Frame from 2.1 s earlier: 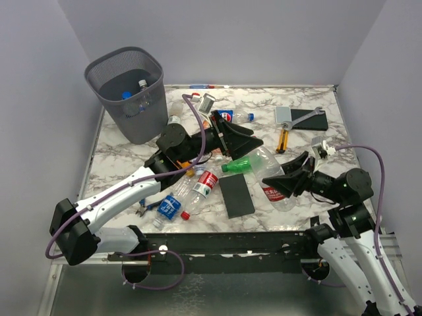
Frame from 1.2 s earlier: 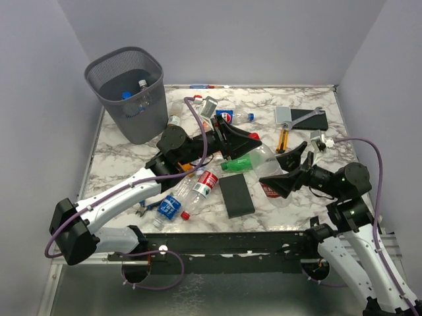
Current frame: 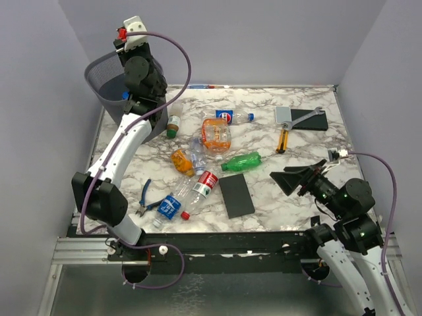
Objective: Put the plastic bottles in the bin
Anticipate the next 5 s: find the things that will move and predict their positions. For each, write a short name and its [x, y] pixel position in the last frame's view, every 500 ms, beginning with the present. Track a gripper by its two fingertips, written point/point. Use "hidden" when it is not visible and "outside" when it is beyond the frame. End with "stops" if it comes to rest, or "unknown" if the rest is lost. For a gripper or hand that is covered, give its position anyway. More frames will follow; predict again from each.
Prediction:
clear bottle with red label: hidden [133, 71] hidden hidden [132, 111] stops
green plastic bottle: [242, 163] [242, 163] [242, 163] [242, 163] [242, 163] [242, 163] [242, 163] [242, 163] [240, 160] [238, 155] [241, 155]
robot's left gripper: [117, 39]/[125, 35] [118, 47]/[125, 44] [120, 54]/[138, 46] [123, 37]/[145, 26] [168, 72]/[195, 68] [179, 155]/[202, 156] [182, 164]/[202, 166] [180, 172]/[200, 175] [175, 172]/[196, 176] [173, 172]/[194, 176] [171, 171]/[192, 175]
robot's right gripper: [272, 172]/[284, 168] [270, 174]/[283, 171] [268, 175]/[282, 173] [268, 175]/[282, 173] [265, 168]/[281, 169] [259, 175]/[273, 183] [255, 155]/[271, 162] [236, 166]/[257, 159] [241, 163]/[261, 155] [237, 154]/[257, 147] [238, 144]/[258, 146]

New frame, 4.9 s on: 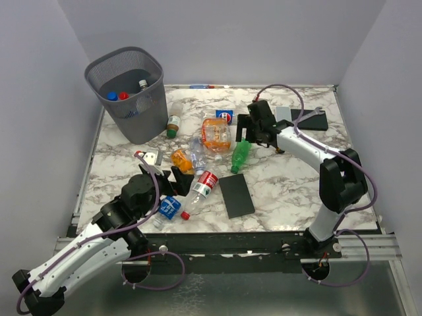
green plastic bottle: [241, 154] [241, 160] [246, 156] [252, 152] [253, 153] [254, 154] [255, 155] [255, 152] [243, 158] [232, 166] [233, 166]
robot's left gripper: [171, 172]/[193, 175] [172, 172]/[193, 176] [170, 172]/[192, 174] [198, 161]/[212, 167] [237, 164]/[246, 176] [250, 177]/[256, 187] [250, 172]/[257, 181] [249, 172]/[252, 176] [214, 156]/[218, 164] [209, 157]/[207, 162] [213, 153]/[211, 158]
robot's right gripper: [237, 138]/[257, 139] [235, 151]/[254, 155] [240, 152]/[251, 156] [249, 142]/[254, 140] [250, 149]/[253, 146] [250, 149]/[253, 146] [251, 151]/[255, 147] [249, 153]/[255, 146] [264, 143]/[277, 131] [240, 168]/[251, 161] [224, 187]/[229, 179]

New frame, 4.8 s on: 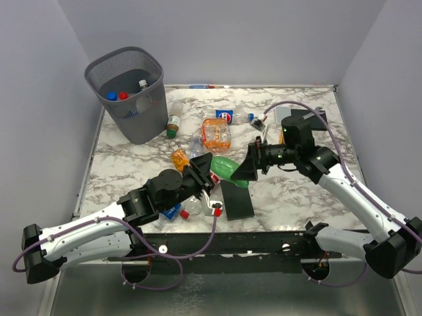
green plastic bottle: [228, 171] [241, 159] [252, 150] [258, 148] [257, 149] [257, 148] [244, 122] [181, 68] hidden hidden hidden
robot's left gripper: [212, 156]/[210, 161] [214, 151]/[211, 159] [204, 137]/[221, 163] [235, 122]/[248, 132] [256, 121]/[260, 125] [257, 130]/[261, 132] [251, 116]/[255, 118] [163, 37]/[173, 36] [121, 47]/[128, 43] [118, 48]/[124, 43] [116, 56]/[138, 40]
robot's right gripper: [231, 178]/[238, 170] [226, 188]/[230, 180] [245, 169]/[252, 158] [243, 168]/[250, 157] [241, 170]/[247, 159] [240, 171]/[246, 160] [244, 171]/[252, 155] [282, 174]/[291, 158] [270, 180]/[282, 175] [270, 181]/[283, 178] [272, 181]/[286, 179]

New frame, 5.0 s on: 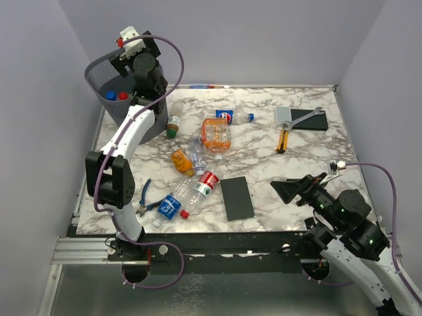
water bottle with red, white and teal label: [201, 191] [201, 191] [201, 191] [201, 191] [201, 191] [202, 191] [219, 169] [239, 150] [245, 148] stops
robot's left gripper: [116, 55]/[138, 40] [156, 61]/[185, 48] [173, 155]/[197, 154] [156, 168]/[174, 165] [159, 173]/[179, 169] [157, 172]/[176, 167] [150, 170]/[166, 162] [190, 158]/[201, 157] [216, 154]/[222, 155] [220, 154]/[226, 155] [218, 156]/[221, 157]
robot's right gripper: [272, 181]/[286, 179] [269, 169]/[287, 170] [241, 170]/[259, 172] [208, 173]/[226, 178] [204, 171]/[220, 179] [205, 175]/[215, 182] [227, 146]/[234, 153] [258, 133]/[260, 138] [267, 133]/[266, 137] stops

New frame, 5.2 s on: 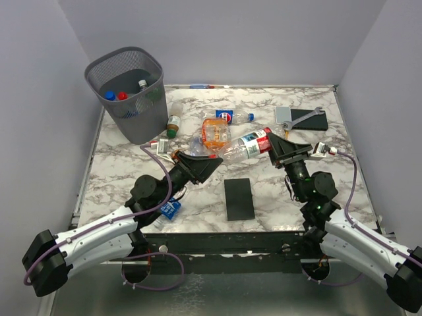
water bottle with red, white and teal label: [247, 146] [247, 146] [247, 130] [268, 151] [256, 144] [247, 142] [246, 168] [232, 178] [233, 167] [243, 158] [253, 151]
robot's left gripper: [219, 157]/[222, 159] [221, 160]/[223, 161] [215, 146]/[219, 150] [233, 178]/[234, 185] [229, 178]/[231, 184] [212, 164]/[215, 171] [213, 161]/[211, 169] [197, 160]/[194, 166] [197, 150]/[194, 155] [200, 136]/[195, 158] [185, 124]/[211, 143]
robot's right gripper: [269, 132]/[267, 137] [269, 132]/[267, 137] [268, 133]/[279, 135] [268, 164]/[282, 145] [262, 165]/[278, 151] [299, 126]/[319, 109] [244, 155]/[258, 134] [236, 180]/[246, 162] [229, 186]/[238, 170] [237, 181]/[242, 172] [249, 165]/[255, 157]

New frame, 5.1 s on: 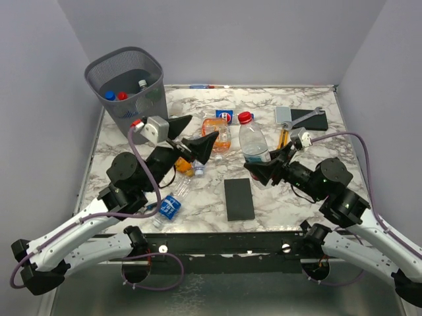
water bottle with red, white and teal label: [255, 149] [249, 146] [246, 145] [195, 102] [139, 58] [133, 58] hidden [133, 92] stops
clear bottle with blue cap: [125, 111] [125, 111] [125, 111] [125, 111] [125, 111] [125, 111] [125, 111] [117, 99] [121, 92] [125, 92] [125, 92]
robot's left gripper: [195, 117]/[219, 131] [241, 105]/[260, 113] [243, 109]/[250, 111] [165, 35]/[176, 34] [112, 19]/[121, 14] [101, 30]/[108, 25] [108, 45]/[127, 34] [116, 17]/[142, 0] [181, 79]/[211, 72] [165, 152]/[189, 149] [160, 163]/[182, 161]
robot's right gripper: [246, 162]/[252, 155] [238, 158]/[244, 151] [233, 164]/[244, 149] [255, 165]/[265, 145] [255, 178]/[267, 167] [260, 176]/[274, 167] [259, 176]/[274, 167] [260, 175]/[275, 167] [255, 162]/[275, 158] [232, 166]/[254, 166] [215, 155]/[233, 156]

